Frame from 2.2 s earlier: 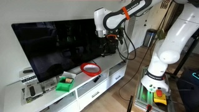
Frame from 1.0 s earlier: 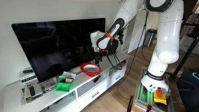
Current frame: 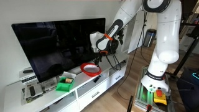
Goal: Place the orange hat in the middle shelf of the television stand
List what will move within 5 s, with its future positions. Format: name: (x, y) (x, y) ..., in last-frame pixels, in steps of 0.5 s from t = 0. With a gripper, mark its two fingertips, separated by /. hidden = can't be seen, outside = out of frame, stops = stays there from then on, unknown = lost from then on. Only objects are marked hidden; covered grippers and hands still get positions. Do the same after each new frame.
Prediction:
orange plastic hat: (91, 70) (91, 70) (91, 70) (91, 70) (91, 70) (91, 70) (91, 70) (93, 68) (93, 68) (97, 74) (101, 80)
gripper: (101, 62)/(98, 66) (101, 62)/(98, 66) (101, 62)/(98, 66) (98, 63)/(95, 68) (95, 66)/(91, 71) (95, 69)/(92, 75) (94, 72)/(92, 75) (94, 72)/(93, 73) (93, 70)/(93, 70) (97, 74)/(97, 74) (106, 79)/(106, 79)

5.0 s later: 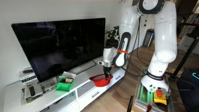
orange plastic hat: (101, 80) (102, 81) (102, 82) (100, 85) (97, 85) (94, 86) (92, 87) (91, 88) stops
gripper: (106, 79)/(106, 79) (107, 80)/(107, 80) (108, 80)/(108, 80) (106, 84)/(107, 84) (102, 85)/(102, 85) (101, 85)/(101, 86) (99, 87)/(99, 87) (97, 89)/(97, 89) (93, 87)/(94, 87) (92, 86)/(93, 87) (94, 87)/(94, 87)

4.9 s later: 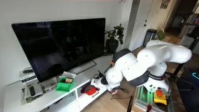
orange plastic hat: (90, 89) (90, 89) (88, 87) (86, 85) (87, 85) stops
gripper: (94, 87)/(94, 87) (94, 87)/(95, 87) (92, 86)/(92, 87) (92, 84)/(92, 85) (94, 84)/(94, 85) (93, 84)/(93, 84) (92, 85)/(93, 86) (92, 82)/(94, 87) stops

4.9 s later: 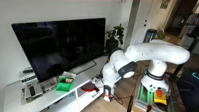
gripper: (92, 83)/(94, 89) (91, 82)/(93, 88) (92, 83)/(93, 85) (93, 83)/(93, 83) (93, 82)/(93, 83) (92, 81)/(94, 86) (92, 84)/(95, 90) (91, 85)/(94, 91) (92, 82)/(93, 89) (94, 82)/(95, 89) (96, 80)/(97, 87)

